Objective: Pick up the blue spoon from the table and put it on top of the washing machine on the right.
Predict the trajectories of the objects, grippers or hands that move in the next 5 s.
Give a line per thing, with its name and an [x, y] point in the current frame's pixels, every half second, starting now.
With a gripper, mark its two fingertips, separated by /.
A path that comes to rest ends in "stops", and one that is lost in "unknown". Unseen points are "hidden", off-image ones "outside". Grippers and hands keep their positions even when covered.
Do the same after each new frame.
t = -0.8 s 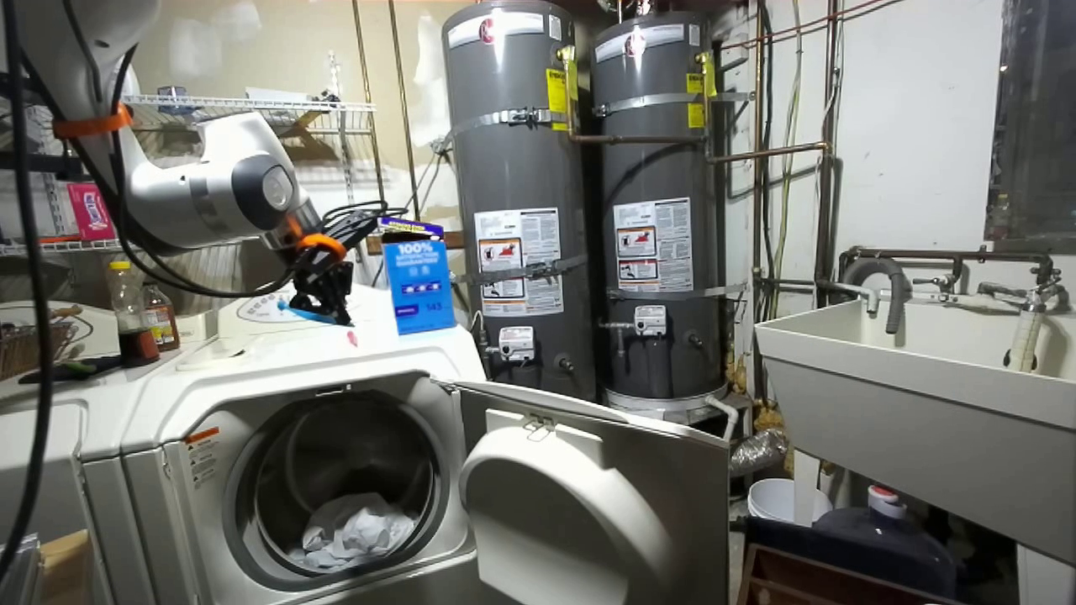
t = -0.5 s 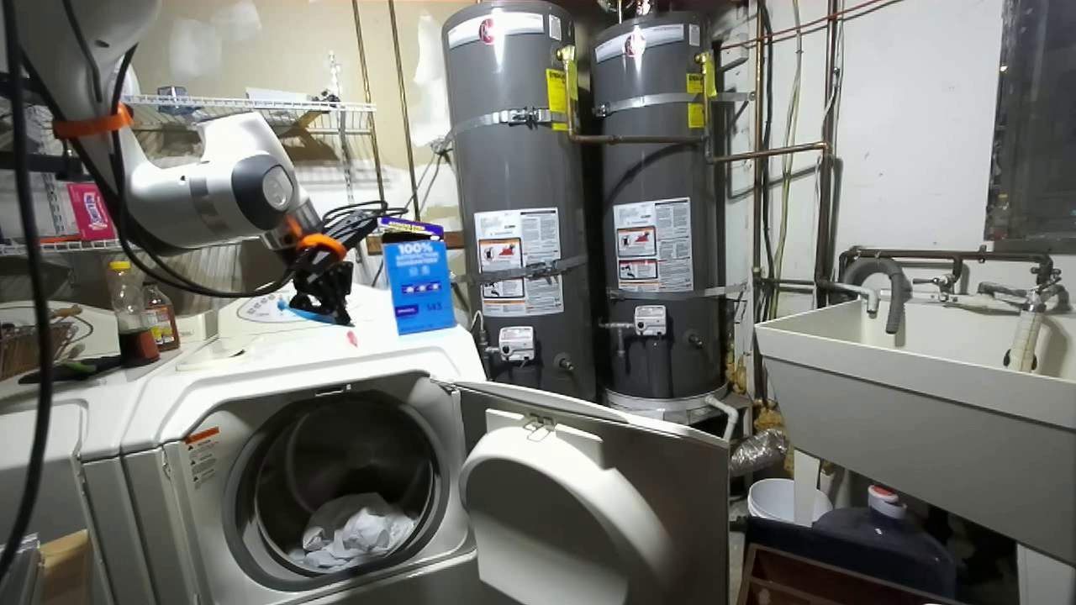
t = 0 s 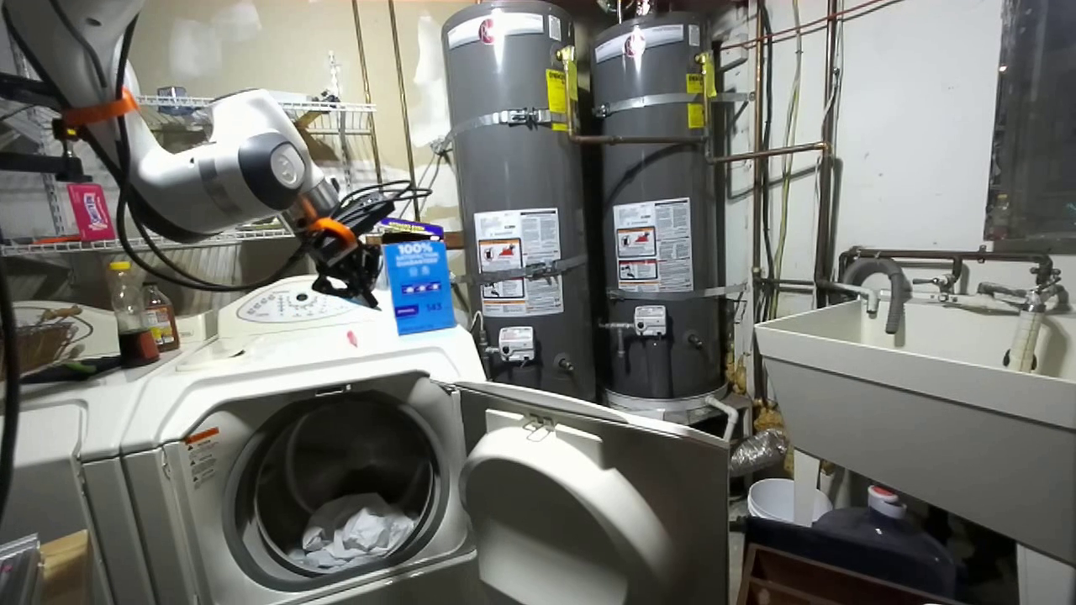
blue spoon: [346, 292] [353, 283] [352, 266] [352, 249] [340, 259] [315, 276] [304, 287] [288, 302] [290, 314] [309, 323] [325, 331]
gripper: [371, 304]/[370, 305] [378, 297]/[377, 298] [370, 280]/[369, 281] [365, 256]/[364, 256] [361, 265]/[360, 265] [322, 287]/[321, 287] [324, 290]/[323, 290] [292, 311]/[291, 311] [296, 322]/[294, 322] [322, 334]/[320, 334] [326, 338]/[325, 338]

